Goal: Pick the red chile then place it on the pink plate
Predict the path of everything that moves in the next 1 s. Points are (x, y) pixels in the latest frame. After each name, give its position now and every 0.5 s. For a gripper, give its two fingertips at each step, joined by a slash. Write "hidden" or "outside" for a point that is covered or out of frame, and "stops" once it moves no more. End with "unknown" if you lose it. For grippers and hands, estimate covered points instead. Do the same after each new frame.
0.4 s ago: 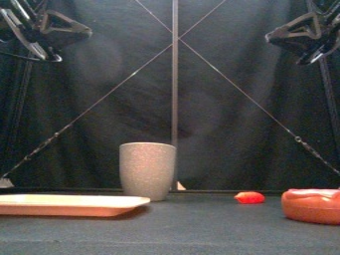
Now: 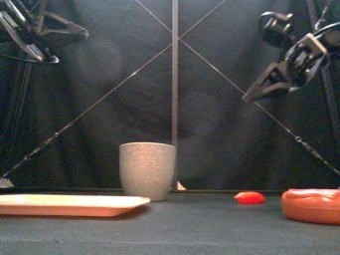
right gripper: (243, 98)/(244, 100) (256, 165)/(248, 162) (253, 188)/(245, 183)

